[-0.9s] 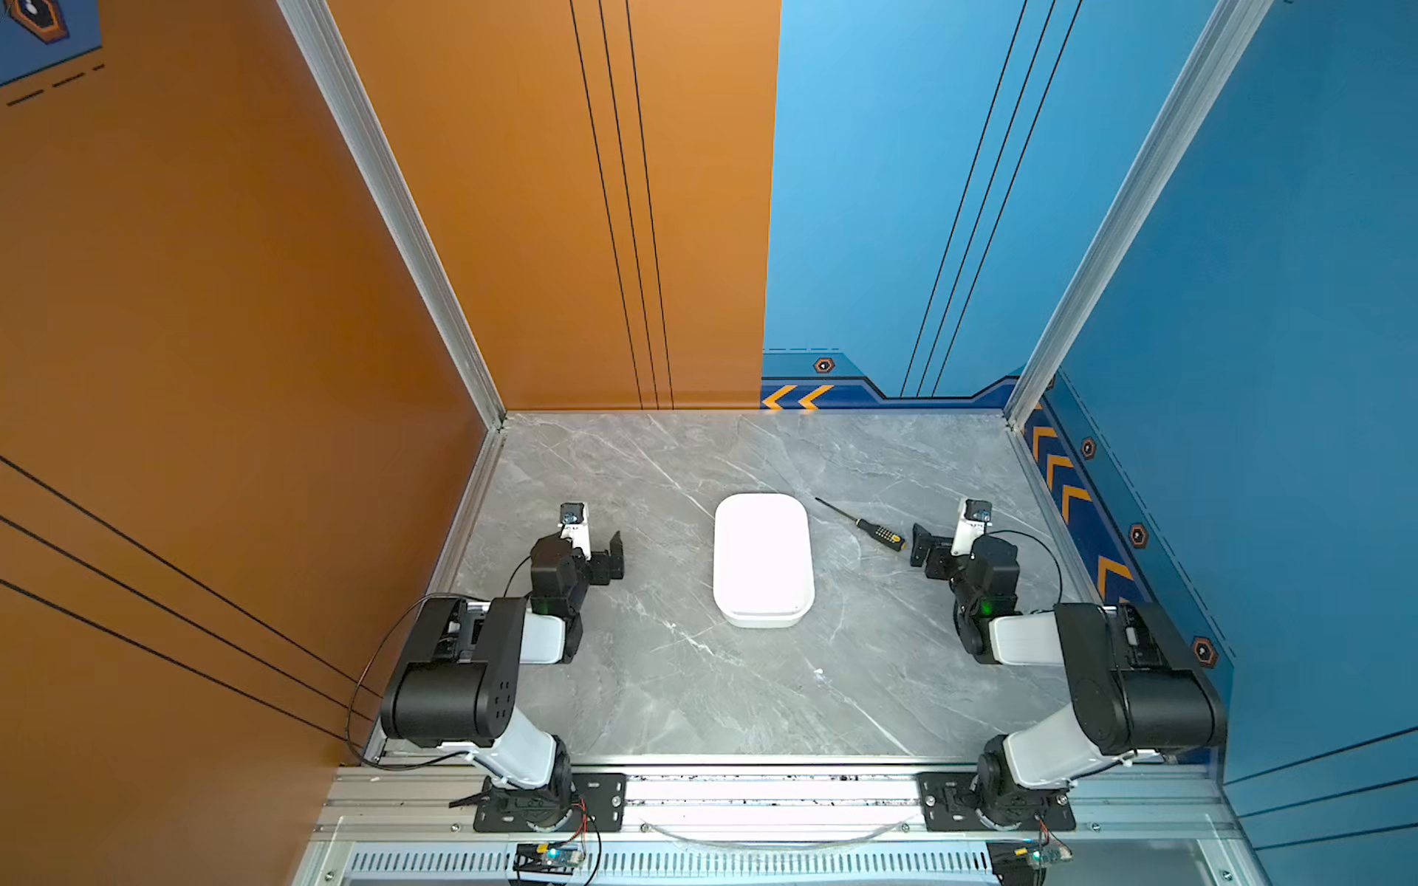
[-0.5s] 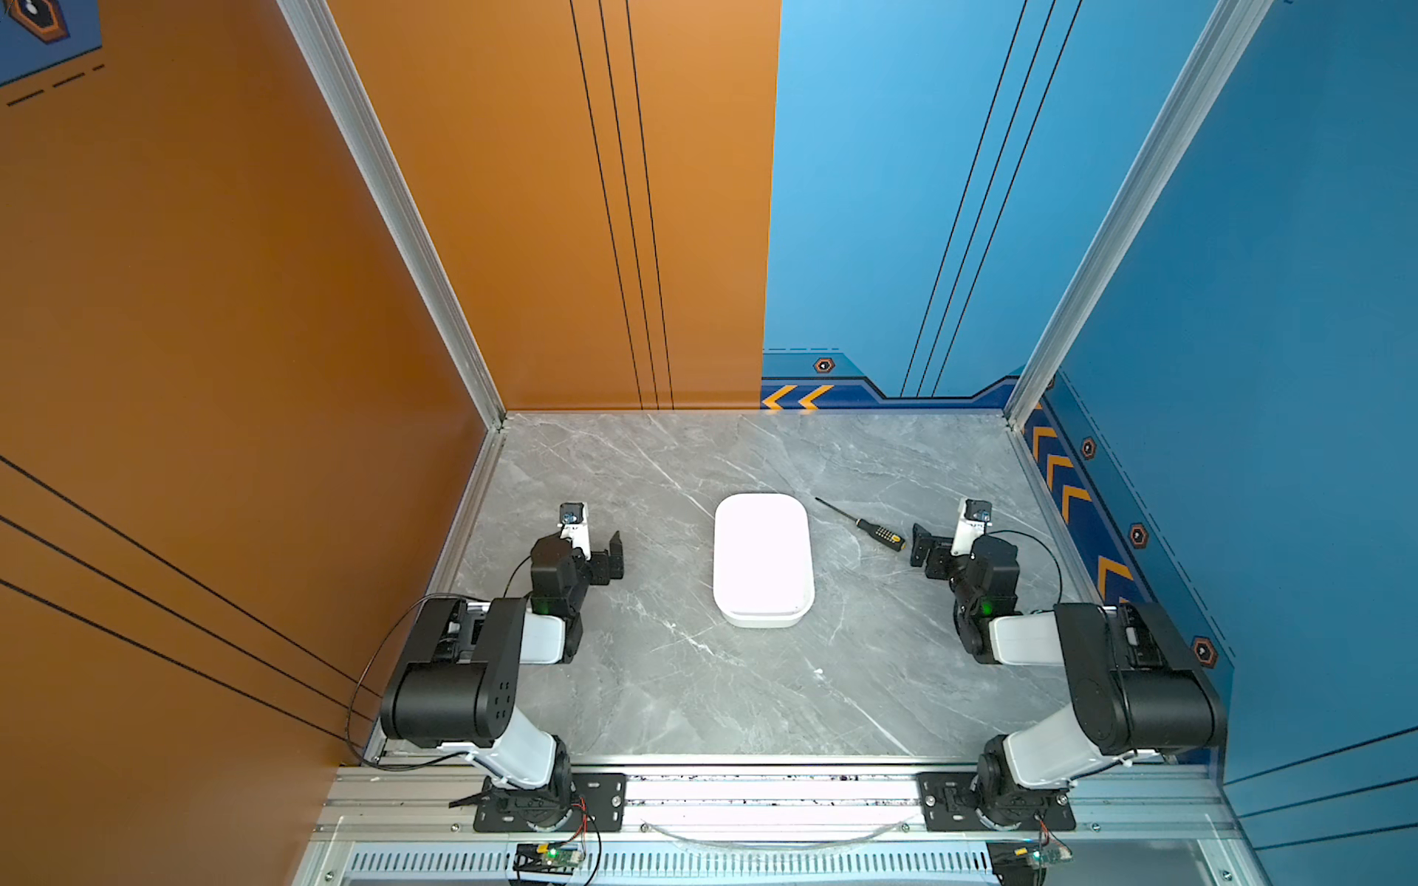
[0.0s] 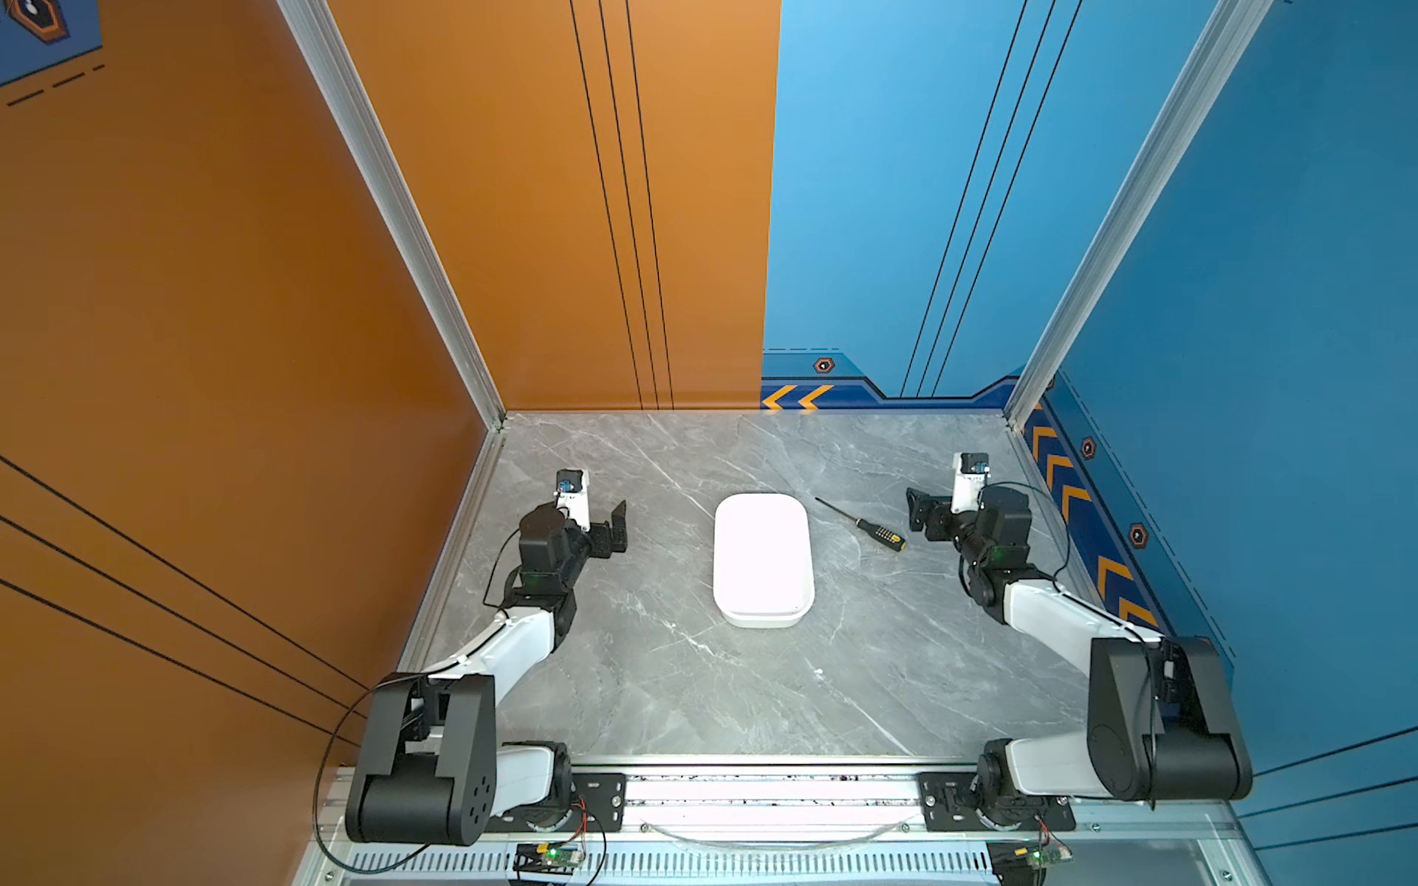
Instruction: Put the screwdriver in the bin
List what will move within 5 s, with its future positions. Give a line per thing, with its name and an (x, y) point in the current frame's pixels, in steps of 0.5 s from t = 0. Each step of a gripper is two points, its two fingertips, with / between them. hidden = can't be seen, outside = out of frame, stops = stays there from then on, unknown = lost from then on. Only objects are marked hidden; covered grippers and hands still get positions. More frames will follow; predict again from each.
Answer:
black and yellow screwdriver: (864, 525) (864, 525) (864, 525) (864, 525) (864, 525) (864, 525) (866, 523) (871, 521) (875, 512) (827, 495) (787, 518)
left gripper: (625, 501)/(623, 518) (677, 506)/(675, 518) (706, 518)/(706, 528) (710, 527)/(710, 537) stops
right gripper: (908, 487)/(911, 507) (882, 475)/(874, 493) (877, 509)/(861, 526) (883, 524)/(865, 540) (886, 527)/(871, 540) (886, 527)/(873, 545) (886, 529)/(875, 541) (890, 529)/(879, 537) (887, 524)/(873, 529) (837, 516)/(819, 518) (796, 542)/(778, 544)

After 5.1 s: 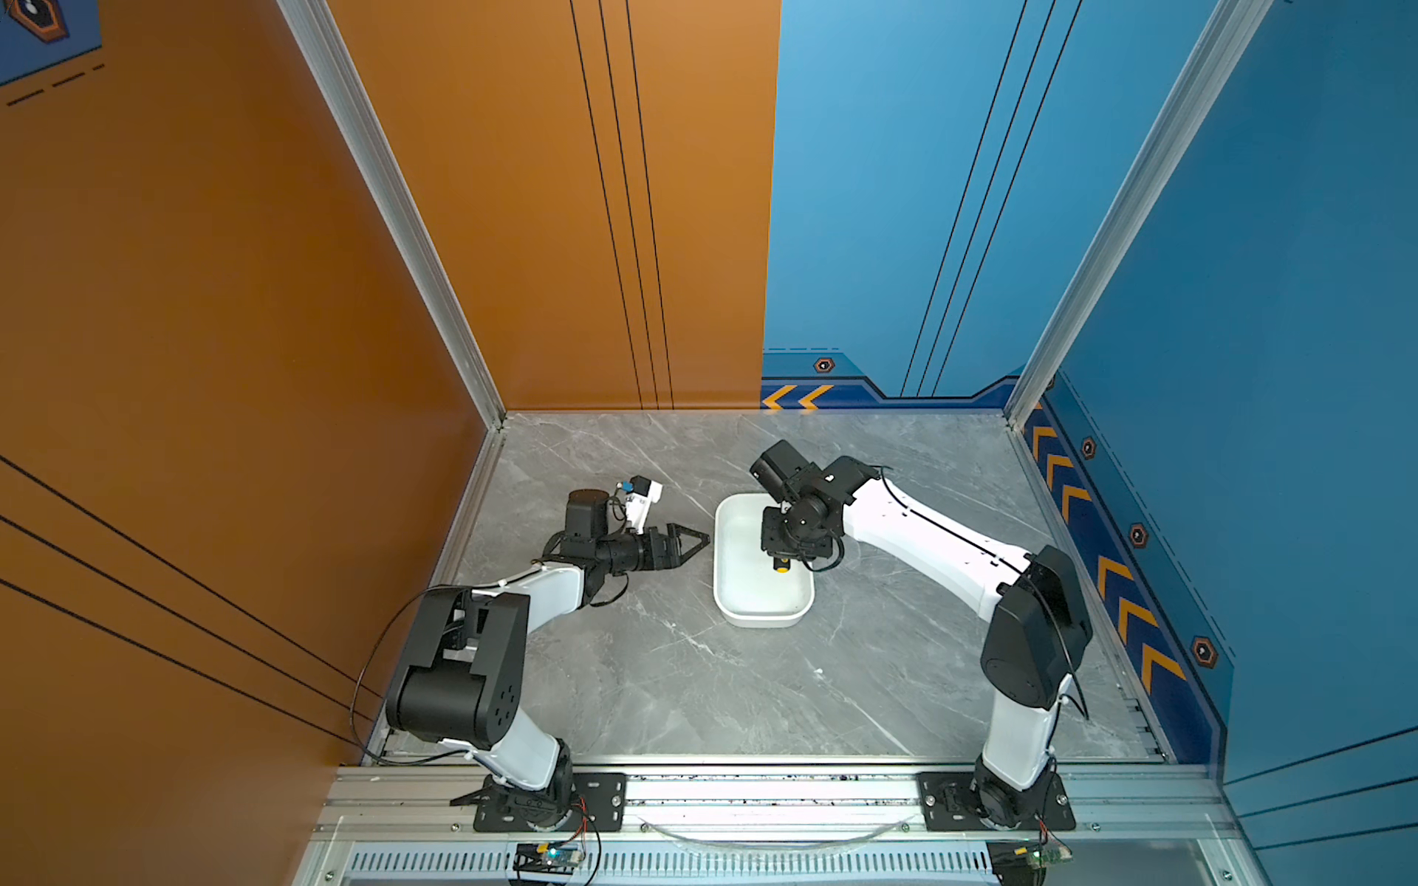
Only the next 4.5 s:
black and yellow screwdriver: (780, 525) (769, 547) (764, 563) stops
left gripper: (709, 534)/(709, 543) (709, 534)/(709, 543) (707, 536)/(707, 545) (707, 537)/(707, 546) (706, 538)/(706, 546) (699, 534)/(699, 544) (660, 523)/(659, 540) (620, 529)/(620, 548) (595, 527)/(596, 546) (605, 527)/(605, 547)
right gripper: (789, 549)/(771, 552) (778, 571)/(760, 571) (773, 585)/(756, 585) (773, 590)/(756, 590) (776, 592)/(754, 592) (791, 579)/(761, 582) (861, 504)/(854, 525) (928, 508)/(928, 534) (942, 535)/(940, 558) (930, 543)/(928, 563)

